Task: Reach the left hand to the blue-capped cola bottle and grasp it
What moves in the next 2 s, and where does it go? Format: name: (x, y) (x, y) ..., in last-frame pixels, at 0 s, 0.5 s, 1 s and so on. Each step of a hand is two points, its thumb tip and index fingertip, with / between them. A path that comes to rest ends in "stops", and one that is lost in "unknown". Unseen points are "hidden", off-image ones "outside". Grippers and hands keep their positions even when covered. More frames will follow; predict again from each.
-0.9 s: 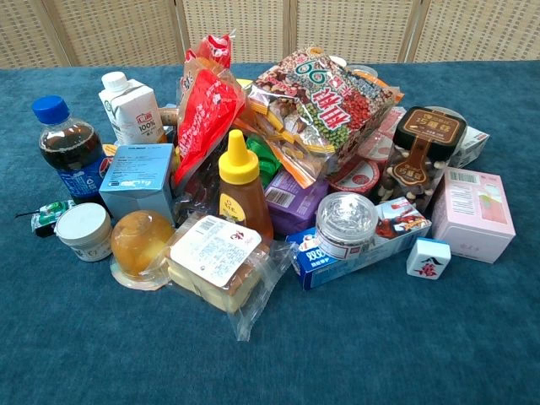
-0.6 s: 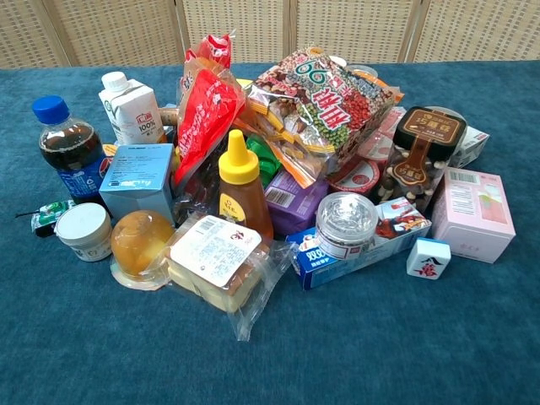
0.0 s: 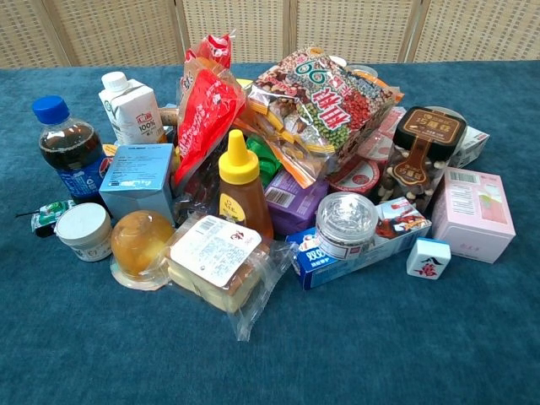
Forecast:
blue-capped cola bottle: (75, 158) (75, 158) (75, 158) (68, 156) (42, 98)
light blue box: (139, 182) (139, 182) (139, 182) (137, 182) (126, 180)
red snack bag: (206, 111) (206, 111) (206, 111) (204, 112) (197, 122)
five-fingered robot hand: outside (41, 211)/(40, 116) (81, 202)/(75, 110) (90, 193)/(68, 120) (61, 135)/(33, 67)

